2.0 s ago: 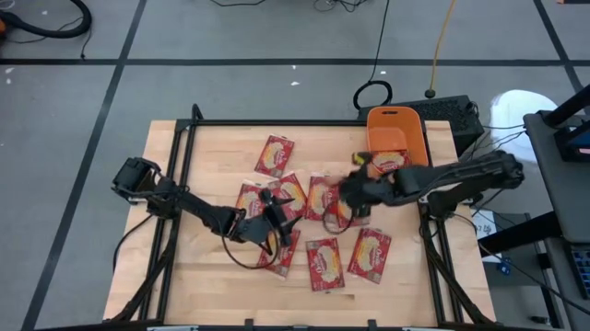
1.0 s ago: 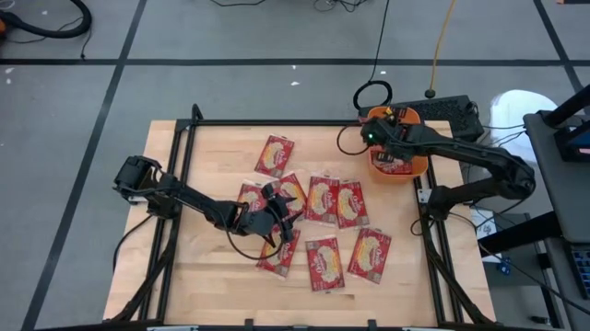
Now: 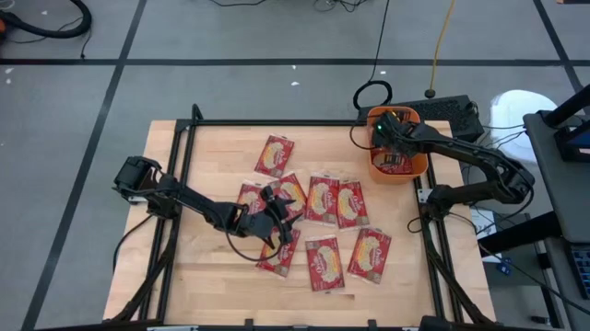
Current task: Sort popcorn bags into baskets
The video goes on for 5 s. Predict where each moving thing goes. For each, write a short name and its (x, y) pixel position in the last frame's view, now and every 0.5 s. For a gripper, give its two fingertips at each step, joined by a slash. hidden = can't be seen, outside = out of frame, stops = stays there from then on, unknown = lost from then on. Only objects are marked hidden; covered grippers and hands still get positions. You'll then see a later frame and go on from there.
red popcorn bag: (389, 136) (390, 136) (390, 136) (390, 136) (390, 132) (397, 123) (401, 118) (397, 130) (393, 142) stops
robot's right gripper: (391, 134)/(392, 130) (394, 133)/(395, 129) (397, 125)/(397, 124) (397, 128)/(398, 127) (391, 134)/(392, 132) (401, 119)/(401, 118) (400, 121)/(400, 121) (399, 127)/(399, 126) (392, 139)/(394, 133) (388, 150)/(390, 143) (392, 144)/(392, 141)

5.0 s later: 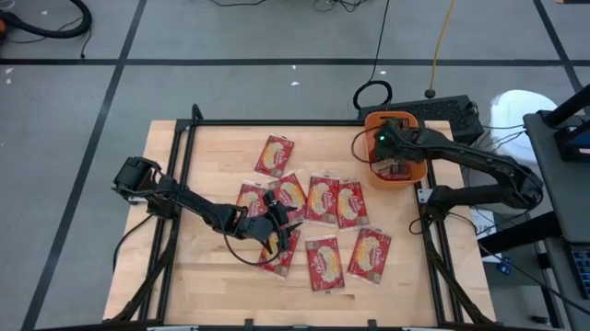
red popcorn bag: (391, 144) (395, 143) (398, 134) (402, 126) (398, 128) (393, 131) (390, 135) (390, 141) stops
robot's right gripper: (392, 144)/(392, 141) (389, 156)/(387, 148) (386, 153)/(384, 148) (388, 128)/(388, 127) (380, 125)/(380, 124) (383, 126)/(383, 125) (386, 129)/(386, 127) (381, 138)/(383, 131) (379, 134)/(380, 133) (382, 142)/(383, 141) (381, 153)/(381, 153)

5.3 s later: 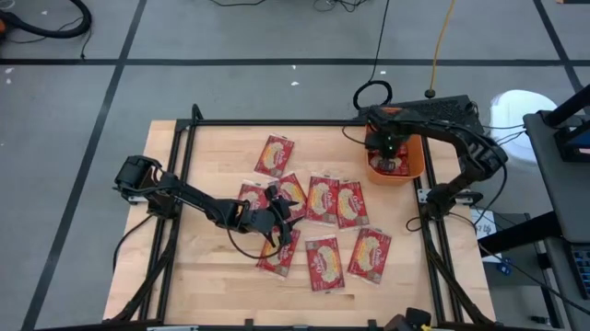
robot's left gripper: (299, 203)/(303, 217) (299, 203)/(303, 216) (299, 204)/(303, 217) (299, 204)/(303, 217) (299, 204)/(303, 217) (299, 204)/(303, 217) (299, 204)/(303, 217) (298, 203)/(303, 216) (292, 221)/(298, 233) (283, 235)/(288, 249) (265, 261)/(266, 276)
robot's right gripper: (384, 154)/(384, 154) (389, 145)/(389, 145) (386, 152)/(386, 152) (388, 147)/(388, 147) (384, 148)/(384, 148) (385, 142)/(385, 142) (368, 140)/(368, 140) (344, 166)/(344, 166) (336, 218)/(336, 218) (330, 227)/(330, 227) (330, 233)/(330, 233)

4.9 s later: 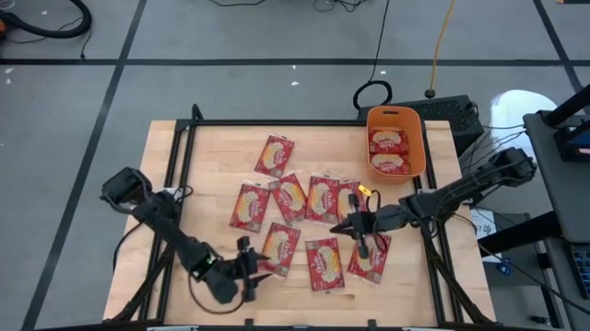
red popcorn bag: (278, 250) (278, 250) (282, 249) (289, 244) (293, 241) (294, 239) (294, 236) (307, 233) (315, 233) (315, 237) (316, 239)
robot's left gripper: (270, 259)/(272, 274) (256, 259)/(258, 273) (263, 262)/(264, 268) (270, 257)/(270, 257) (276, 252)/(276, 252) (278, 251)/(278, 251) (279, 258)/(280, 261) (281, 247)/(285, 261) (297, 233)/(302, 248) (303, 238)/(303, 241) (303, 240)/(303, 242)
robot's right gripper: (330, 230)/(330, 230) (332, 237)/(332, 237) (331, 235)/(331, 235) (329, 232)/(329, 231) (321, 248)/(319, 241) (299, 246)/(298, 236) (298, 238)/(297, 237) (307, 240)/(307, 239) (320, 237)/(319, 235) (318, 238)/(318, 236) (325, 237)/(324, 225)

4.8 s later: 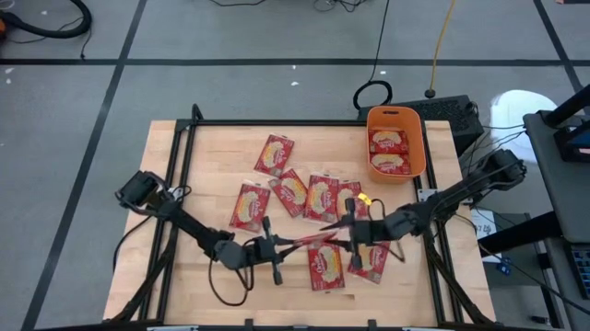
red popcorn bag: (315, 239) (316, 240) (320, 233) (333, 197) (346, 162) (373, 148) (386, 152) (389, 159) (390, 162) stops
robot's left gripper: (303, 242)/(304, 244) (306, 239)/(306, 241) (308, 240)/(309, 250) (286, 212)/(296, 230) (282, 197)/(290, 209) (282, 192)/(290, 203) stops
robot's right gripper: (321, 238)/(321, 229) (325, 237)/(324, 230) (324, 235)/(324, 233) (335, 203)/(335, 202) (358, 163)/(358, 162) (391, 146)/(391, 145) (397, 143)/(397, 142) (397, 150)/(397, 149) (397, 154)/(397, 153) (396, 159)/(396, 157) (397, 162)/(397, 155)

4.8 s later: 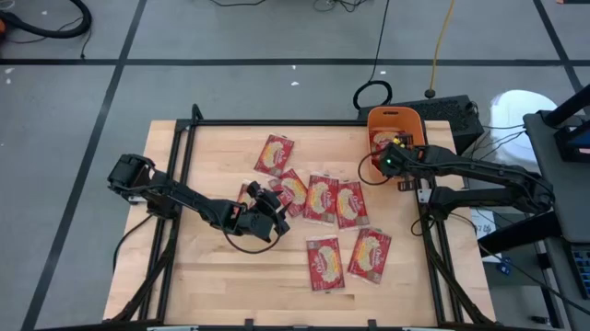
robot's left gripper: (283, 191)/(291, 202) (284, 192)/(291, 203) (284, 192)/(292, 203) (286, 193)/(293, 204) (289, 205)/(296, 217) (288, 215)/(294, 226) (294, 211)/(300, 221) (271, 213)/(279, 222) (250, 222)/(255, 233) (244, 224)/(249, 235) (247, 220)/(252, 230)
robot's right gripper: (396, 161)/(396, 155) (399, 165)/(398, 156) (397, 161)/(398, 152) (374, 162)/(377, 152) (345, 198)/(346, 187) (322, 228)/(322, 217) stops

